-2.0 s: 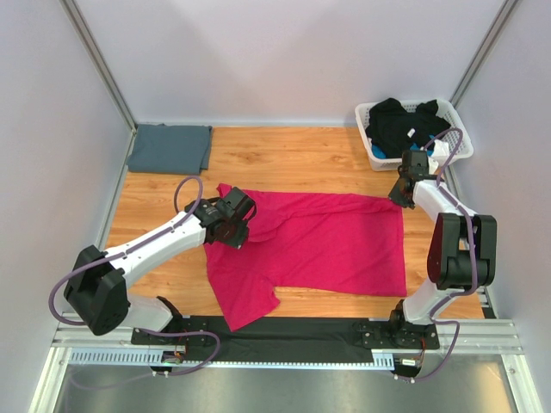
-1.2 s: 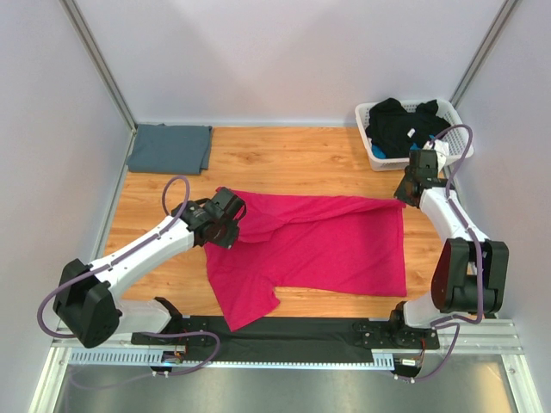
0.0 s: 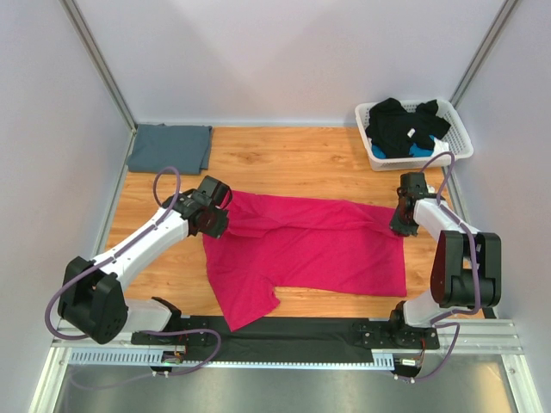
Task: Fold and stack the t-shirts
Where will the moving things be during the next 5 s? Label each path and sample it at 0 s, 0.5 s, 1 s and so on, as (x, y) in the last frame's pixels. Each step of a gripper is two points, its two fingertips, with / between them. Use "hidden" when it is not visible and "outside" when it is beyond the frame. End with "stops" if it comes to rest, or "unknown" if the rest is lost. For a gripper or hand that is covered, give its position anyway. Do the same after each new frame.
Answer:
robot's left gripper: (224, 226)/(224, 226) (216, 221)/(216, 221) (214, 225)/(214, 225) (217, 230)/(217, 230) (224, 231)/(224, 231) (235, 232)/(235, 232) (245, 236)/(245, 236) (257, 233)/(257, 233) (260, 237)/(260, 237) (254, 241)/(267, 226) (214, 189)/(229, 176)
robot's right gripper: (398, 234)/(398, 234) (400, 234)/(400, 234) (400, 235)/(400, 235) (392, 234)/(402, 238) (387, 199)/(401, 206) (367, 209)/(380, 215) (362, 212)/(375, 218) (360, 215)/(373, 220) (358, 216)/(371, 221) (357, 216)/(370, 221) (357, 209)/(370, 214)

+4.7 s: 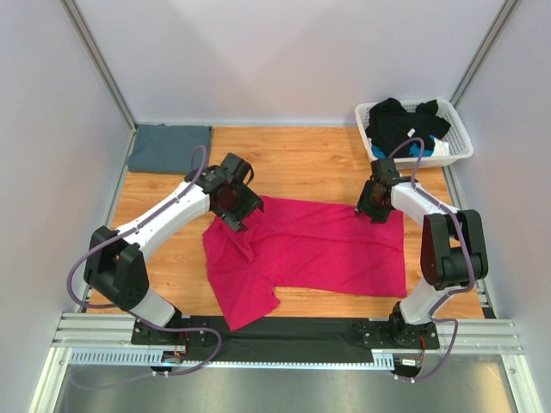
robot's left gripper: (247, 227)/(261, 212) (207, 183)/(220, 174) (210, 184)/(221, 179) (213, 186)/(222, 181) (218, 188)/(218, 188) (210, 189)/(210, 189) (206, 192)/(206, 192) (203, 186)/(208, 183) (207, 195)/(211, 191) (211, 196)/(211, 196) (205, 196)/(205, 196)
robot's right gripper: (358, 215)/(370, 220) (357, 209)/(370, 214) (368, 212)/(381, 218) (380, 214)/(392, 220) (384, 217)/(395, 222) stops

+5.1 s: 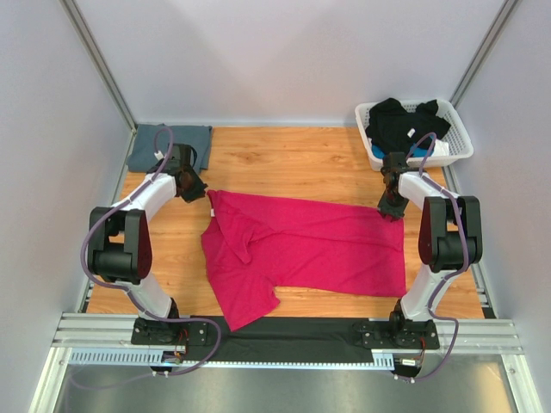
robot's left gripper: (203, 195)/(203, 195) (208, 199)/(214, 196) (214, 199)/(214, 199) (208, 198)/(208, 198) (204, 207)/(204, 207) (195, 209)/(195, 209) (183, 208)/(197, 197) (214, 253)/(225, 245) (223, 267)/(233, 260) (231, 264)/(238, 260) (232, 251)/(232, 251)
robot's right gripper: (386, 217)/(392, 220) (386, 218)/(392, 220) (387, 218)/(392, 220) (387, 218)/(392, 220) (388, 219)/(393, 221) (388, 217)/(394, 219) (366, 187)/(373, 189) (278, 233)/(284, 233) (266, 246)/(271, 246) (262, 247)/(267, 247) (253, 245)/(258, 246)

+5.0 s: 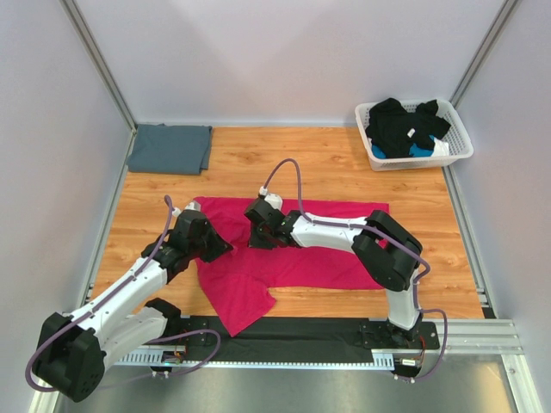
magenta t-shirt: (285, 250) (285, 250) (285, 250) (285, 250) (285, 250) (285, 250) (285, 250) (284, 249) (278, 239) (271, 221) (271, 221)
robot's left gripper: (231, 247)/(231, 247) (231, 248)/(231, 248) (231, 248)/(231, 248) (229, 251)/(229, 251) (227, 253)/(227, 253) (221, 271)/(225, 268) (200, 211)/(216, 202) (218, 212)/(221, 210) (208, 206)/(209, 205) (205, 190)/(207, 188) (184, 197)/(206, 178)
robot's right gripper: (249, 244)/(254, 245) (246, 245)/(251, 246) (246, 242)/(246, 242) (252, 237)/(252, 237) (266, 249)/(266, 249) (267, 256)/(267, 256) (276, 230)/(288, 231) (350, 216)/(355, 218) (342, 209)/(344, 210) (332, 187)/(335, 188) (335, 166)/(356, 174)

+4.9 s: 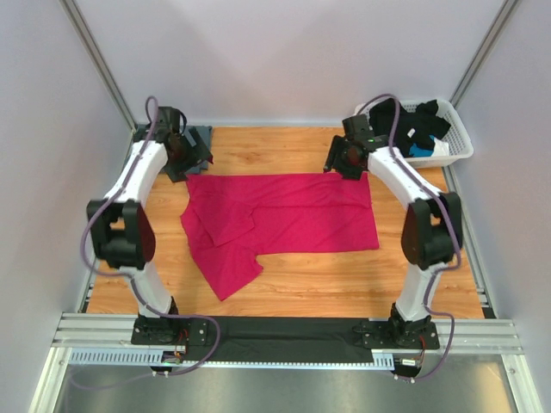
magenta t-shirt: (271, 221) (271, 221) (271, 221) (271, 221) (271, 221) (271, 221) (271, 221) (274, 219) (277, 213) (280, 208) (281, 204)
robot's left gripper: (190, 178)/(212, 163) (199, 279)/(218, 260) (209, 295)/(227, 277) (216, 303)/(228, 289) (220, 293)/(220, 293) (217, 292)/(217, 292) (214, 291)/(214, 291) (215, 273)/(215, 273) (215, 226)/(215, 226) (211, 191)/(211, 191) (213, 182)/(213, 182)
robot's right gripper: (326, 171)/(343, 177) (357, 226)/(377, 239) (366, 244)/(384, 257) (367, 240)/(383, 253) (367, 243)/(381, 254) (372, 249)/(380, 255) (375, 246)/(377, 248) (379, 248)/(379, 248) (380, 232)/(380, 232) (380, 230)/(380, 230) (377, 214)/(377, 214)

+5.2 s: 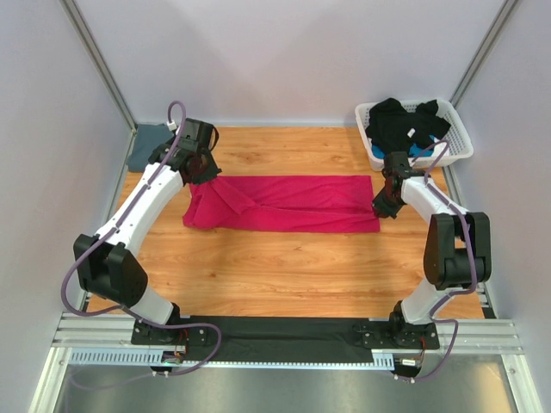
robot's left gripper: (212, 176)/(212, 176) (209, 174)/(209, 174) (204, 171)/(204, 171) (205, 171)/(205, 171) (206, 171)/(206, 171) (212, 167)/(212, 167) (223, 161)/(223, 161) (234, 154)/(234, 154) (234, 163)/(234, 163) (215, 166)/(240, 162) (190, 216)/(208, 203)
robot's right gripper: (378, 215)/(378, 215) (378, 213)/(378, 213) (377, 205)/(377, 205) (374, 204)/(374, 204) (372, 203)/(372, 203) (371, 202)/(371, 202) (370, 202)/(370, 202) (370, 202)/(370, 202) (370, 202)/(370, 202) (367, 189)/(381, 197) (277, 171)/(293, 168)

